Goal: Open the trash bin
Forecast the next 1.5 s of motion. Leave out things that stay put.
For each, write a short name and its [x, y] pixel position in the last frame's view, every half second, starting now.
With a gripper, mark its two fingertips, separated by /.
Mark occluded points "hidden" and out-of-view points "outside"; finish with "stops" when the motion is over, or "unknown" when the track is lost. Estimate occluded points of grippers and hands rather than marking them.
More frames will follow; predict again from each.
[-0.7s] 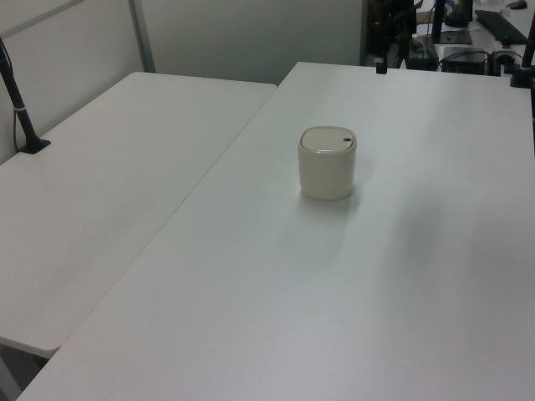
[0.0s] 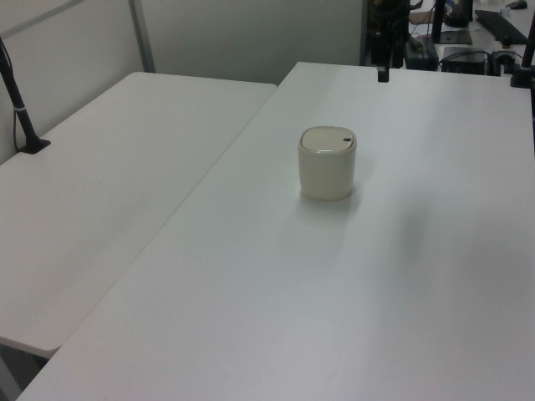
gripper: [399, 69]/[385, 83] [378, 97]/[378, 98] [353, 128]/[353, 128] [346, 138]/[346, 138]

